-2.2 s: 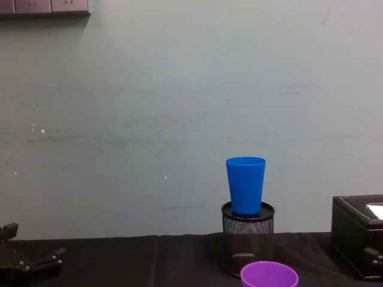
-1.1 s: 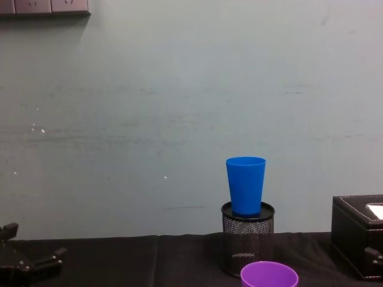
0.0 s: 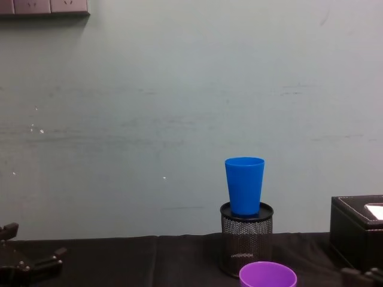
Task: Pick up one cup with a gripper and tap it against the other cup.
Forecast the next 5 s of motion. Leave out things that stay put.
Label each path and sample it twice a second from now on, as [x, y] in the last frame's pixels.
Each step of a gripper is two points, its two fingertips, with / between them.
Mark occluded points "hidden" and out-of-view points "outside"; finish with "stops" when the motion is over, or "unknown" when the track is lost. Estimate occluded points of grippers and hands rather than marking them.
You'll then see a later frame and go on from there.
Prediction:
purple plastic cup: [269, 282] [269, 282] [269, 282] [269, 282] [270, 282] [270, 280] [273, 255] [276, 220] [272, 209] stops
right black gripper: [344, 273]/[329, 286] [302, 276]/[275, 286] [289, 269]/[254, 286] [279, 266]/[243, 286] [276, 265]/[242, 286] [275, 264]/[243, 286] [276, 233]/[245, 253] [278, 191]/[249, 206] [274, 181]/[245, 195] stops

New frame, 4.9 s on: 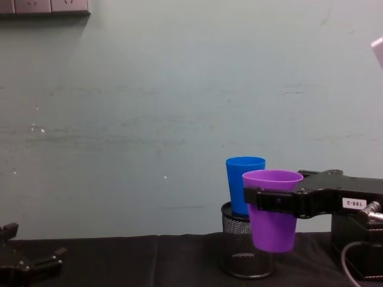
purple plastic cup: [273, 209] [272, 209] [272, 209] [273, 209] [273, 209] [271, 206] [264, 195] [259, 193] [254, 190] [251, 186] [250, 181]
right black gripper: [275, 181]/[245, 195] [274, 181]/[245, 195] [274, 181]/[245, 195] [274, 181]/[245, 195] [275, 181]/[245, 195] [273, 179]/[244, 192] [267, 171]/[240, 182] [262, 170]/[235, 180] [257, 169]/[231, 178] [254, 166]/[229, 174] [252, 161]/[227, 168]

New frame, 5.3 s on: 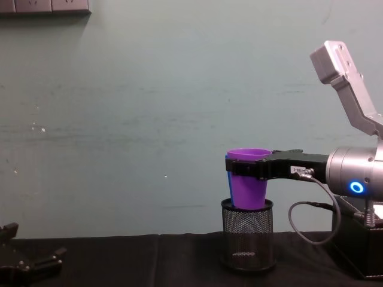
purple plastic cup: [249, 178] [249, 178] [249, 178] [250, 178] [250, 178] [250, 178] [250, 178] [250, 177] [250, 177] [251, 182] [254, 209]
right black gripper: [251, 158]/[227, 165] [252, 158]/[227, 165] [252, 158]/[227, 165] [252, 158]/[227, 166] [252, 158]/[227, 166] [252, 158]/[227, 166] [252, 158]/[227, 165] [252, 158]/[227, 165] [252, 157]/[227, 164] [253, 161]/[227, 169] [257, 183]/[228, 195]

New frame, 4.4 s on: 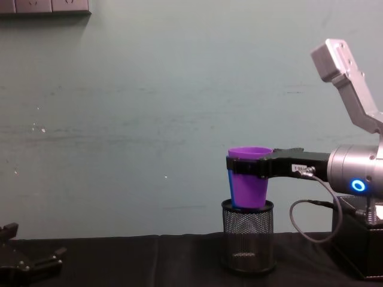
purple plastic cup: [250, 176] [253, 203] [256, 230] [264, 266] [266, 281] [266, 283] stops
right black gripper: [253, 157]/[227, 163] [256, 178]/[228, 190] [260, 200]/[228, 216] [268, 244]/[234, 267] [270, 266]/[236, 285] [271, 270]/[236, 286] [274, 262]/[235, 286] [292, 261]/[257, 286] [314, 263]/[286, 286] [336, 265]/[314, 286] [336, 264]/[314, 286]

